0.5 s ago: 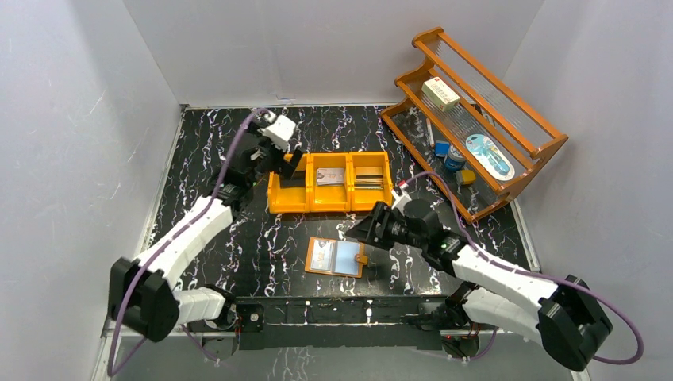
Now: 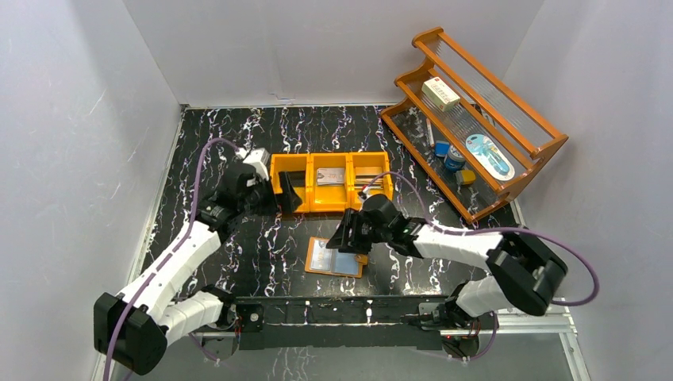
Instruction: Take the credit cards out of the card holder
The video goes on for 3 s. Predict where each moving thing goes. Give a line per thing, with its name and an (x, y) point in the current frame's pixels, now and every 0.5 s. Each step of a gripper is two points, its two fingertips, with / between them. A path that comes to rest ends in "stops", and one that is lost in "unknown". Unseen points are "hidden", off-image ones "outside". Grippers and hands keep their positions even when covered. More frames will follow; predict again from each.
left gripper: (301, 202)/(287, 212) (306, 220)/(290, 229) (311, 237)/(295, 243) (319, 243)/(306, 246) (323, 245)/(311, 246) (325, 246)/(313, 246) (327, 249)/(316, 251)

